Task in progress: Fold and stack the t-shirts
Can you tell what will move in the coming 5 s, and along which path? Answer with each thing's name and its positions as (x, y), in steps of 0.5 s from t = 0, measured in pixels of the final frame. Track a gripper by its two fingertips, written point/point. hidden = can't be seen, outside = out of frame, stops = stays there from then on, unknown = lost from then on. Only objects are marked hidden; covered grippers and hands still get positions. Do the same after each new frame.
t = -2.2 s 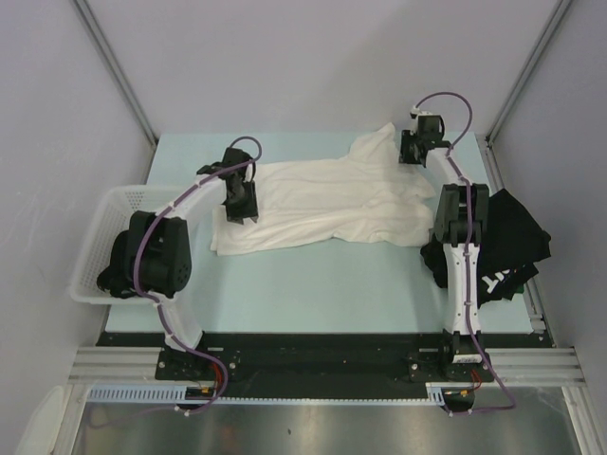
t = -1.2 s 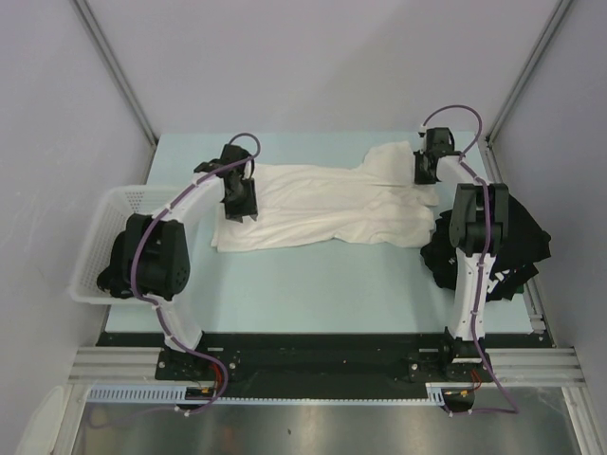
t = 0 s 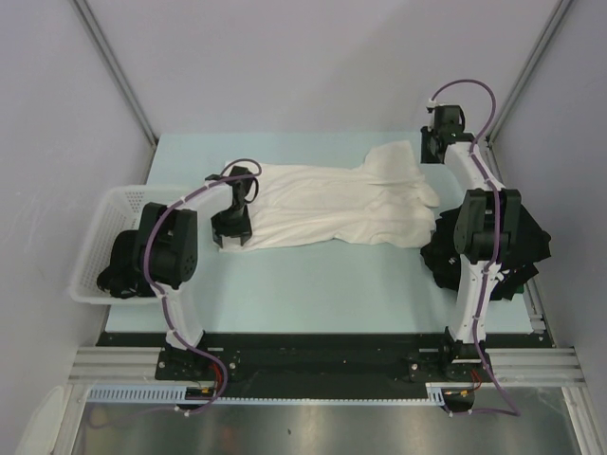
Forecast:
white t-shirt: (334, 202) (335, 202) (332, 207) (322, 218) (311, 228) (306, 233) stops
robot's left gripper: (223, 246)/(240, 244) (236, 244)/(236, 244) (234, 261)/(234, 261) (228, 286)/(228, 286) (223, 295)/(231, 294) (234, 248)/(244, 245) (244, 242)/(254, 241) stops
robot's right gripper: (426, 160)/(432, 160) (432, 161)/(439, 162) (424, 162)/(431, 162) (417, 153)/(425, 153) (414, 140)/(422, 140) (390, 143)/(398, 143) (375, 141)/(385, 143) (368, 147)/(378, 149) stops

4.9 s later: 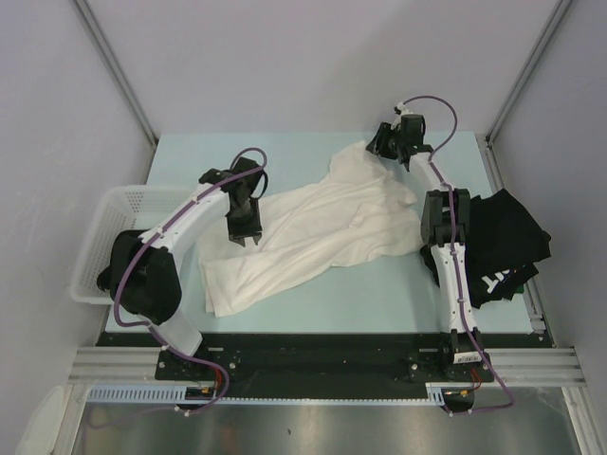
white t-shirt: (306, 233) (306, 233) (306, 233) (307, 232) (312, 229) (313, 228) (312, 228) (312, 228) (307, 222) stops
robot's left gripper: (246, 244)/(256, 243) (246, 244)/(256, 243) (245, 246)/(255, 245) (245, 234)/(255, 233) (230, 228)/(240, 227) (213, 204)/(225, 201) (211, 198)/(222, 195) (219, 198)/(219, 198) (213, 186)/(213, 186) (205, 182)/(205, 182) (203, 195)/(203, 195)
robot's right gripper: (366, 149)/(376, 151) (363, 149)/(369, 151) (366, 151)/(366, 151) (382, 148)/(382, 148) (409, 149)/(409, 149) (408, 154)/(408, 154) (410, 155)/(410, 155) (411, 155)/(411, 155) (413, 150)/(413, 150) (420, 139)/(420, 139) (426, 155)/(426, 155)

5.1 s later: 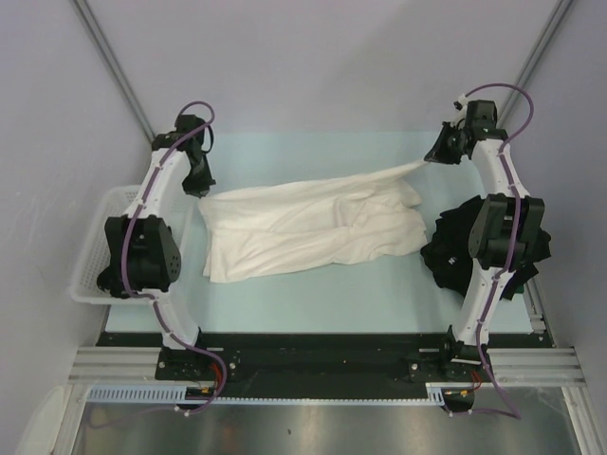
white t-shirt: (307, 225) (314, 234) (320, 235) (322, 235) stops
robot's left gripper: (202, 196)/(202, 196) (203, 219)/(203, 219) (205, 238)/(205, 238) (207, 244)/(210, 243) (206, 240)/(211, 239) (223, 229)/(228, 229) (226, 233)/(231, 232) (226, 234)/(231, 233) (226, 235)/(230, 235) (228, 235)/(233, 235) (235, 235)/(240, 235)
robot's right gripper: (427, 159)/(427, 159) (428, 178)/(428, 178) (425, 196)/(425, 196) (420, 218)/(425, 220) (423, 199)/(429, 202) (413, 189)/(419, 192) (407, 187)/(415, 191) (400, 181)/(408, 184) (400, 184)/(400, 184) (403, 178)/(403, 178) (409, 175)/(409, 175)

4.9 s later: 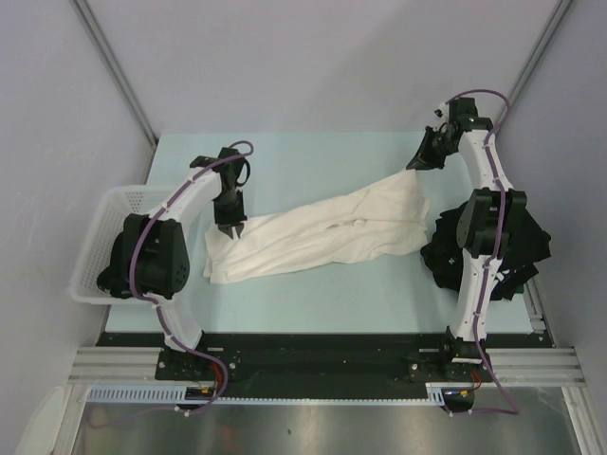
robot's right gripper: (409, 169)/(409, 169) (411, 187)/(411, 187) (415, 187)/(415, 187) (420, 176)/(420, 176) (413, 167)/(415, 168) (416, 160)/(420, 162) (382, 160)/(386, 161) (378, 173)/(384, 173) (379, 182)/(384, 182) (379, 190)/(385, 191) (377, 192)/(384, 193)

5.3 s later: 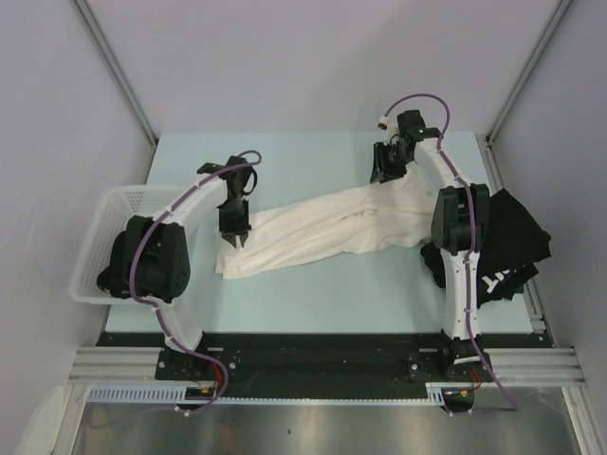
robot's right gripper: (371, 182)/(379, 182) (372, 185)/(381, 184) (376, 188)/(385, 186) (377, 194)/(383, 193) (380, 194)/(380, 194) (382, 192)/(382, 192) (381, 204)/(381, 204) (379, 218)/(379, 218) (380, 233)/(384, 233) (396, 204)/(402, 204) (403, 214)/(409, 214)

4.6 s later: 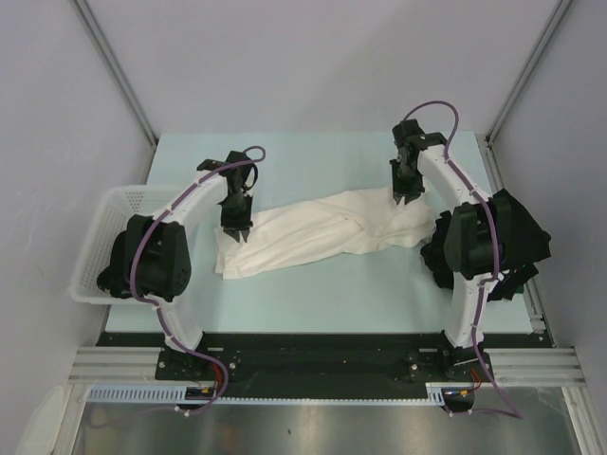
white t-shirt: (330, 227) (330, 227) (331, 227) (332, 226) (332, 226) (332, 226) (332, 225) (336, 223) (341, 219) stops
robot's left gripper: (241, 240)/(246, 240) (240, 241)/(245, 241) (242, 242)/(248, 242) (243, 243)/(248, 243) (242, 243)/(248, 243) (242, 244)/(248, 244) (242, 245)/(248, 245) (243, 242)/(249, 242) (241, 241)/(247, 241) (241, 239)/(247, 239) (248, 230)/(254, 230)
robot's right gripper: (398, 203)/(405, 203) (405, 214)/(411, 214) (418, 217)/(424, 217) (420, 191)/(426, 191) (419, 195)/(426, 195) (421, 199)/(427, 199) (423, 200)/(423, 200) (430, 185)/(430, 185) (430, 181)/(430, 181) (429, 175)/(432, 175) (426, 176)/(437, 176)

